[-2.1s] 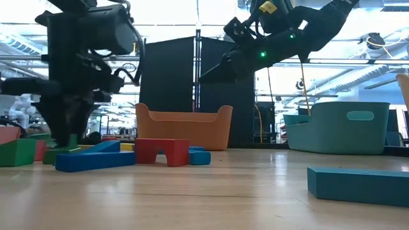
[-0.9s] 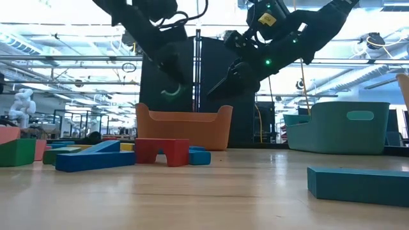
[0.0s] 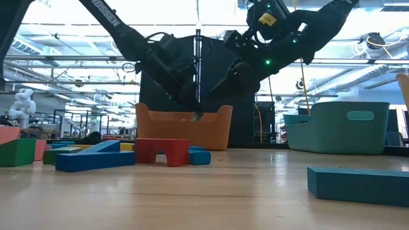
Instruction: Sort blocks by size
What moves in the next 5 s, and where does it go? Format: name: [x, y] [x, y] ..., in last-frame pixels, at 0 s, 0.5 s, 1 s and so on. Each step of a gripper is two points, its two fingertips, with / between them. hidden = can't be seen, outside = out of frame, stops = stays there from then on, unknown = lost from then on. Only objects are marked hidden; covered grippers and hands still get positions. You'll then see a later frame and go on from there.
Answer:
red arch block: [110, 142] [110, 142] [110, 142] [110, 142] [110, 142] [110, 142] [110, 142] [116, 144] [123, 146] [130, 148] [131, 148]
long dark blue block: [95, 161] [95, 161] [95, 161] [95, 161] [95, 161] [95, 161] [95, 161] [104, 164] [115, 167] [125, 170] [125, 170]
robot's left gripper: [198, 110]/[201, 110] [194, 120]/[197, 121] [190, 113]/[197, 115] [185, 85]/[189, 84] [159, 95]/[160, 94] [133, 117]/[129, 113] [119, 119]/[110, 117] [120, 142]/[110, 148] [108, 153]/[96, 162] [122, 146]/[112, 156] [132, 151]/[117, 160]
robot's right gripper: [208, 97]/[209, 95] [208, 97]/[209, 95] [208, 96]/[209, 94] [200, 99]/[201, 99] [193, 99]/[193, 99] stops

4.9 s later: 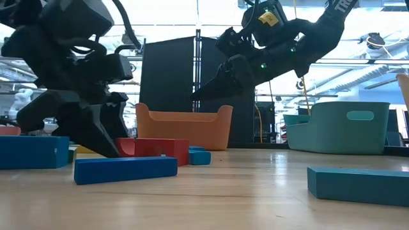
red arch block: [130, 148] [132, 148] [134, 148] [156, 108] [168, 93] [178, 97] [185, 112] hidden hidden hidden hidden
robot's left gripper: [130, 150]/[116, 160] [131, 155]/[117, 161] [129, 156]/[121, 159] [149, 108]/[148, 108] [158, 96]/[162, 96] [171, 101]/[175, 102] [176, 115]/[182, 116] [175, 115]/[184, 116] [172, 109]/[178, 110] [169, 109]/[167, 111] [169, 119]/[161, 118]
robot's right gripper: [191, 96]/[192, 97] [192, 97]/[193, 98] [193, 99]/[193, 99] [194, 103]/[195, 102] [194, 101]/[194, 101] [194, 102]/[195, 102] [195, 103]/[195, 103] [195, 104]/[196, 104] [196, 117]/[196, 115] [193, 111]/[193, 109] [193, 111]/[193, 109]

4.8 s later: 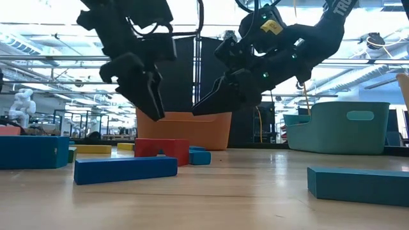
red arch block: [162, 152] [162, 152] [162, 152] [164, 152] [167, 152] [171, 150] [176, 139] [184, 105] [186, 86] [177, 102] hidden
robot's left gripper: [163, 118]/[157, 119] [167, 118]/[154, 115] [169, 137]/[148, 138] [167, 150]/[147, 153] [164, 150]/[152, 152] [164, 149]/[155, 151] [169, 143]/[162, 143] [176, 93]/[174, 92] [179, 88]/[182, 87] [169, 99]/[177, 96] [170, 93]/[179, 90]
robot's right gripper: [193, 111]/[193, 109] [194, 113]/[195, 112] [194, 113]/[195, 112] [194, 113]/[195, 112] [194, 114]/[195, 112] [196, 116]/[196, 114] [201, 121]/[205, 115] [208, 130]/[212, 122] [204, 125]/[209, 120] [196, 113]/[203, 113] [198, 116]/[207, 120]

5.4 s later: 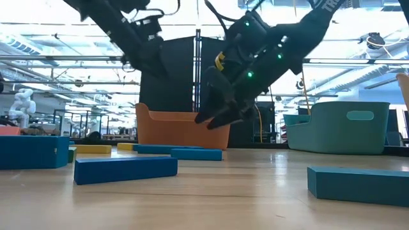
long blue block: [186, 150] [189, 150] [191, 150] [194, 150] [229, 129] [256, 92] hidden hidden hidden hidden hidden
robot's left gripper: [160, 77]/[168, 77] [146, 53]/[153, 52] [132, 24]/[139, 18] [131, 17]/[137, 11] [132, 16]/[136, 11] [131, 13]/[134, 8] [131, 11]/[134, 8] [131, 17]/[132, 17] [143, 28]/[140, 29] [158, 65]/[153, 68] [149, 101]/[143, 105]
robot's right gripper: [197, 120]/[208, 126] [188, 144]/[203, 145] [194, 156]/[208, 155] [208, 154]/[213, 154] [235, 128]/[239, 129] [262, 92]/[266, 92] [288, 88]/[292, 87] [314, 101]/[318, 99] [340, 121]/[344, 118] [331, 126]/[337, 123] [322, 125]/[332, 119]

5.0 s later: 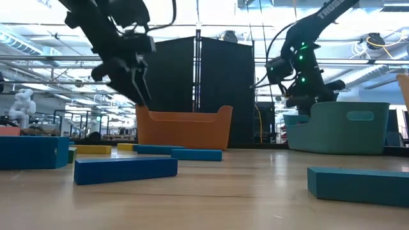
long blue block: [160, 150] [160, 150] [160, 150] [160, 150] [161, 150] [172, 145] [188, 133] [197, 124] [204, 115] [210, 109] [217, 106]
robot's left gripper: [149, 101]/[143, 105] [154, 130]/[146, 135] [154, 145]/[145, 150] [153, 150]/[142, 155] [149, 152]/[144, 154] [161, 147]/[157, 149] [178, 136]/[175, 138] [191, 123]/[190, 124] [196, 119]/[195, 119] [201, 114]/[199, 115] [208, 106]/[208, 106]
robot's right gripper: [322, 125]/[332, 119] [315, 93]/[326, 91] [298, 74]/[308, 76] [282, 62]/[291, 67] [261, 79]/[265, 83] [235, 104]/[237, 108] [215, 106]/[218, 108] [214, 105]/[216, 107] [214, 105]/[216, 107] [217, 107]/[218, 108] [225, 103]/[226, 104]

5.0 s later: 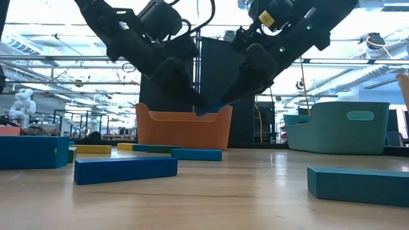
long blue block: [217, 106] [258, 98] [302, 87] [320, 98] hidden hidden hidden hidden hidden hidden hidden
robot's left gripper: [208, 106]/[208, 106] [205, 106]/[207, 108] [201, 107]/[204, 111] [206, 98]/[209, 101] [206, 98]/[209, 101] [203, 103]/[205, 107] [199, 108]/[200, 112] [178, 132]/[175, 136] [179, 147]/[175, 150] [183, 153]/[181, 156] [195, 142]/[194, 144]
robot's right gripper: [225, 103]/[226, 104] [264, 91]/[266, 90] [311, 81]/[314, 80] [325, 92]/[330, 89] [323, 105]/[327, 103] [314, 116]/[319, 114] [310, 115]/[318, 111] [286, 80]/[292, 83] [282, 68]/[286, 74] [279, 67]/[282, 73] [275, 87]/[277, 92]

